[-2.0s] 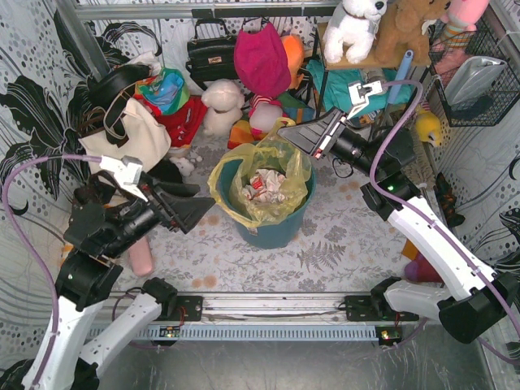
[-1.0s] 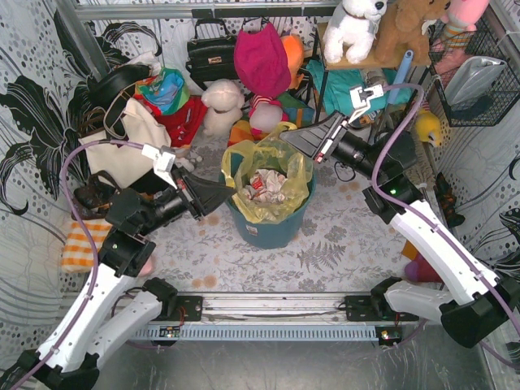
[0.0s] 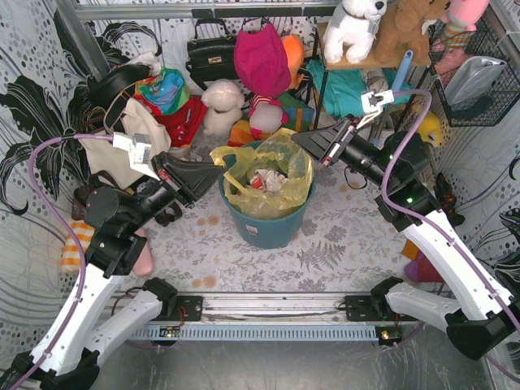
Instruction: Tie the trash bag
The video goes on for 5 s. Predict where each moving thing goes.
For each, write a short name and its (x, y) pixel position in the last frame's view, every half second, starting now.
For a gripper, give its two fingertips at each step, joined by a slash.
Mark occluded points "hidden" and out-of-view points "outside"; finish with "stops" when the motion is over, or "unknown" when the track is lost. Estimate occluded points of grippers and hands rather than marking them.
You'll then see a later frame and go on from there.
teal trash bin: (266, 195) (266, 195) (266, 195) (266, 195) (266, 195) (266, 195) (266, 195) (266, 194) (257, 206) (253, 213) (262, 204)
robot's left gripper: (227, 166)/(227, 166) (217, 141)/(217, 141) (190, 109)/(190, 109) (208, 120)/(221, 130) (195, 138)/(212, 148) (186, 153)/(205, 162) (207, 158)/(222, 168) (232, 115)/(234, 118) (225, 104)/(226, 104) (225, 86)/(225, 86) (243, 84)/(243, 84)
robot's right gripper: (293, 134)/(295, 133) (300, 117)/(300, 117) (337, 84)/(337, 84) (309, 112)/(315, 108) (298, 122)/(305, 116) (292, 122)/(299, 116) (292, 121)/(299, 115) (289, 97)/(289, 97) (296, 97)/(296, 97) (298, 73)/(298, 73) (291, 78)/(291, 78)

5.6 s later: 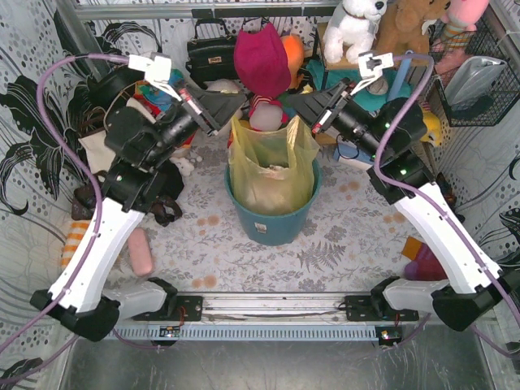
robot's left gripper: (241, 93)/(241, 93) (235, 82)/(235, 82) (242, 76)/(242, 76) (234, 93)/(239, 95) (209, 110)/(225, 117) (200, 129)/(219, 136) (236, 120)/(240, 132) (286, 129)/(291, 143) (286, 126)/(299, 138) (287, 118)/(304, 134) (300, 113)/(319, 135)
robot's right gripper: (288, 96)/(288, 96) (301, 84)/(301, 84) (293, 64)/(293, 64) (291, 92)/(292, 91) (303, 96)/(312, 93) (311, 97)/(323, 95) (303, 99)/(310, 97) (300, 100)/(305, 99) (299, 97)/(299, 97) (302, 98)/(302, 98) (306, 104)/(306, 104)

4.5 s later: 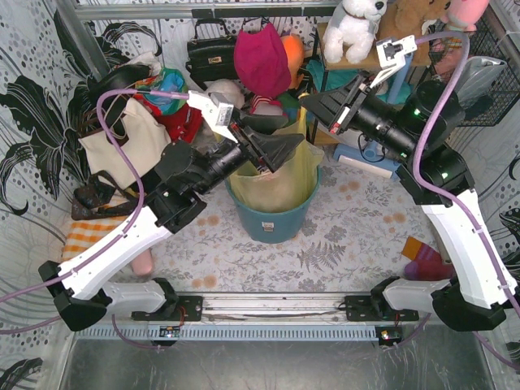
robot's left gripper: (287, 118)/(304, 135) (300, 113)/(318, 134) (307, 116)/(322, 137) (301, 115)/(312, 140) (302, 116)/(312, 142) (301, 113)/(311, 139) (310, 130)/(310, 130) stops
robot's right gripper: (302, 98)/(302, 98) (306, 104)/(306, 104) (305, 105)/(305, 105) (308, 106)/(308, 106) (306, 111)/(306, 111) (302, 121)/(302, 121) (302, 119)/(303, 117) (312, 106)/(316, 103) (307, 119)/(311, 117) (313, 124)/(315, 122) (307, 126)/(308, 124)

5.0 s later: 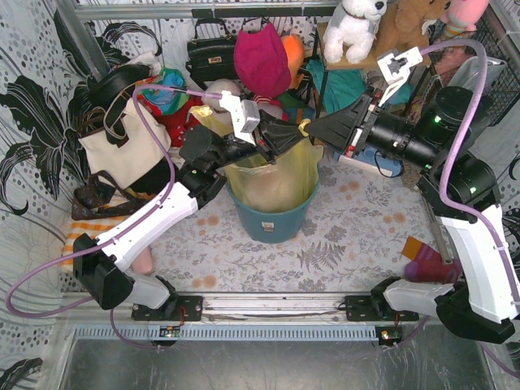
robot's left gripper: (312, 127)/(312, 127) (312, 127)/(312, 127) (309, 117)/(314, 136) (309, 106)/(313, 122) (311, 106)/(315, 123) (310, 108)/(314, 123) (308, 112)/(309, 115) (308, 113)/(308, 113) (304, 138)/(304, 138) (301, 162)/(301, 162) (300, 172)/(300, 172)
robot's right gripper: (306, 125)/(307, 124) (305, 115)/(305, 115) (306, 107)/(306, 107) (307, 109)/(307, 109) (306, 111)/(306, 111) (306, 112)/(306, 112) (306, 111)/(306, 111) (306, 110)/(308, 108) (299, 95)/(304, 90) (257, 107)/(262, 91) (209, 115)/(212, 92)

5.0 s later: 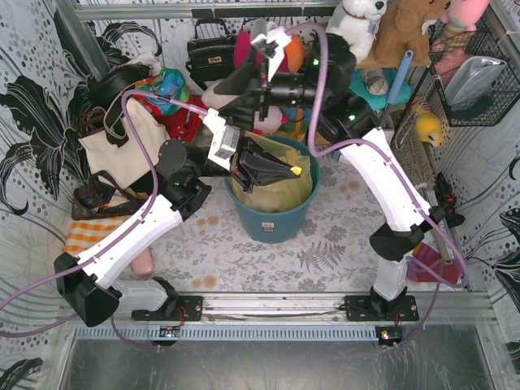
robot's left gripper: (301, 172)/(301, 172) (298, 174)/(298, 174) (299, 174)/(299, 174) (299, 174)/(299, 174) (302, 158)/(302, 158) (297, 135)/(297, 135) (287, 130)/(287, 130) (283, 127)/(283, 127) (281, 125)/(281, 125) stops
robot's right gripper: (213, 112)/(216, 90) (204, 118)/(206, 102) (209, 120)/(212, 104) (210, 113)/(210, 111) (211, 100)/(211, 100) (244, 86)/(244, 86) (285, 110)/(285, 110) (291, 139)/(291, 139) (275, 160)/(275, 160) (258, 168)/(258, 168) (255, 167)/(255, 167)

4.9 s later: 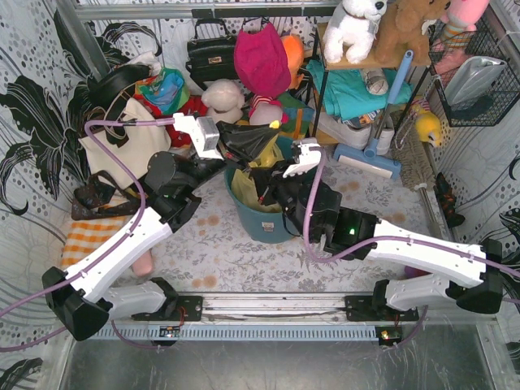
robot's left gripper: (279, 125)/(279, 125) (279, 129)/(279, 129) (280, 136)/(280, 136) (264, 122)/(276, 141) (240, 94)/(256, 105) (256, 114)/(266, 112) (261, 129)/(275, 125) (260, 125)/(260, 125) (259, 135)/(259, 135) (261, 149)/(261, 149) (265, 159)/(265, 159)
robot's right gripper: (253, 168)/(253, 168) (260, 160)/(260, 160) (276, 142)/(276, 142) (281, 137)/(281, 137) (284, 138)/(284, 138) (284, 139)/(284, 139) (285, 139)/(285, 139) (284, 142)/(284, 142) (279, 138)/(279, 138) (277, 130)/(277, 130) (268, 133)/(268, 133)

